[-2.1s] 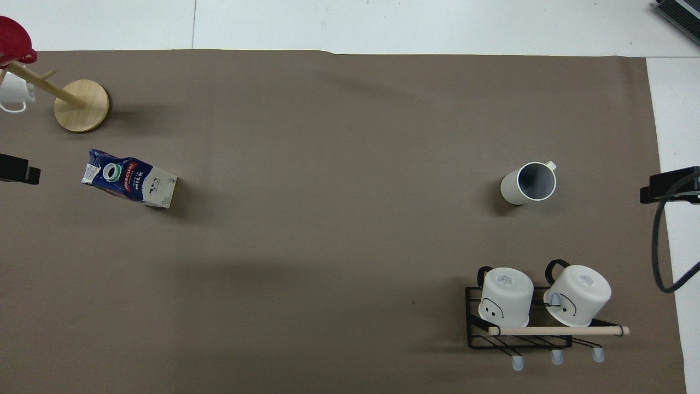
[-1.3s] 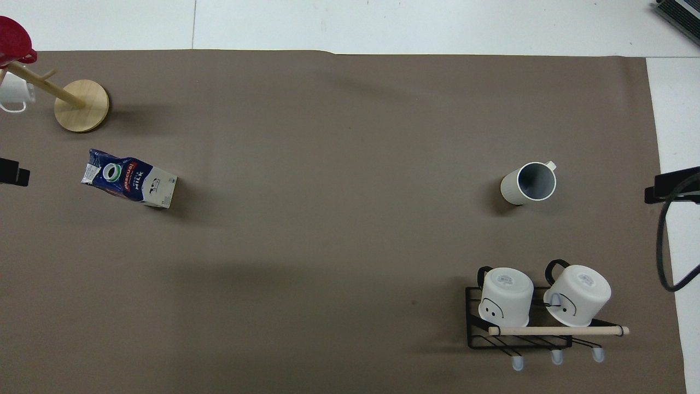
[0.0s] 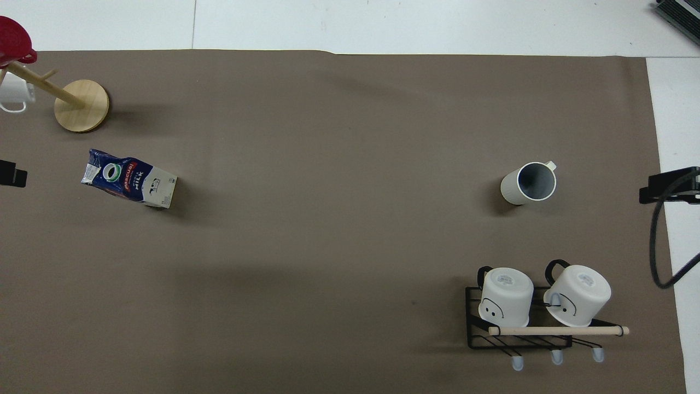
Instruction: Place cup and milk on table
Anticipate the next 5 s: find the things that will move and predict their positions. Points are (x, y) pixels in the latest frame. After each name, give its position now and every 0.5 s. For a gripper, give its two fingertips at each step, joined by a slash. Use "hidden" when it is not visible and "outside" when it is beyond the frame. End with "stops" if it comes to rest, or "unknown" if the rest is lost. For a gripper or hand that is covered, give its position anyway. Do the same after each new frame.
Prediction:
robot's left gripper: (17, 177)/outside (15, 177)/outside (16, 178)/outside (15, 175)/outside (30, 158)/outside (47, 162)/outside (50, 162)/outside (57, 159)/outside (69, 151)/(20, 183) (88, 152)/(51, 192) (107, 142)/(78, 184)
robot's right gripper: outside/(645, 195) outside/(640, 191) (596, 177)/(546, 175) (544, 178)/(502, 178) (532, 181)/(495, 181) (511, 180)/(506, 180) (503, 166)/(501, 166) (464, 168)/(462, 168) (432, 174)/(430, 175) (398, 186)/(395, 186) (375, 191)/(374, 191)

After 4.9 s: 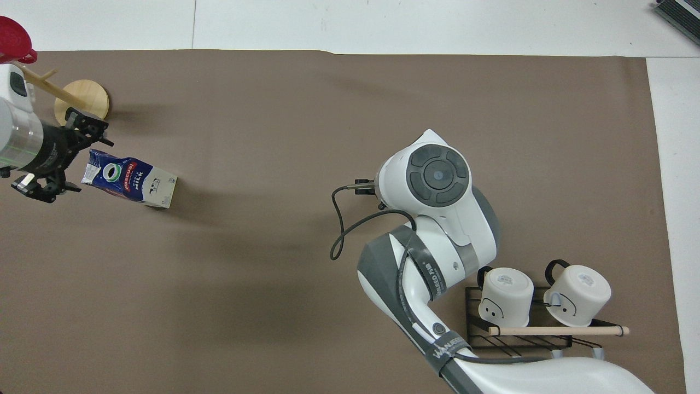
blue and white milk carton: (129, 180) (129, 180) (129, 180) (130, 180) (132, 183) (130, 185) (134, 187) (170, 191) (245, 197) (284, 204) (283, 206)
robot's left gripper: (105, 142)/(75, 184) (116, 149)/(88, 189) (121, 154)/(95, 193) (123, 158)/(99, 194) (118, 159)/(99, 187) (114, 163)/(97, 184) (124, 166)/(102, 185) (185, 178)/(156, 193) (238, 181)/(210, 188) (289, 195)/(262, 196) (286, 196)/(259, 196)
robot's right gripper: (382, 188)/(380, 188) (366, 198)/(364, 198) (359, 201)/(357, 201) (358, 199)/(356, 199) (358, 199)/(356, 199) (351, 204)/(349, 204) (344, 212)/(342, 212) (360, 200)/(331, 203) (426, 172)/(380, 169) (503, 155)/(454, 149) (576, 155)/(524, 148)

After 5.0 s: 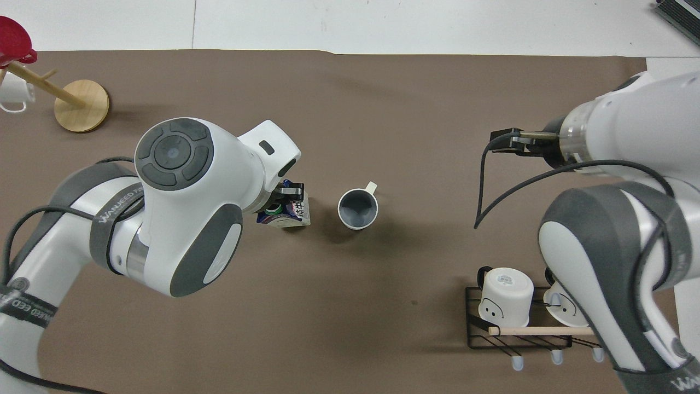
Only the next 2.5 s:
robot's left gripper: (286, 196)/(259, 196) (294, 196)/(248, 196) (283, 192)/(233, 192) (203, 172)/(145, 177) (106, 174)/(41, 176) (69, 183)/outside
robot's right gripper: (579, 156)/(526, 148) (650, 173)/(590, 165) (678, 181)/(616, 173) (676, 181)/(614, 173) (676, 181)/(614, 174) (698, 203)/(632, 195)

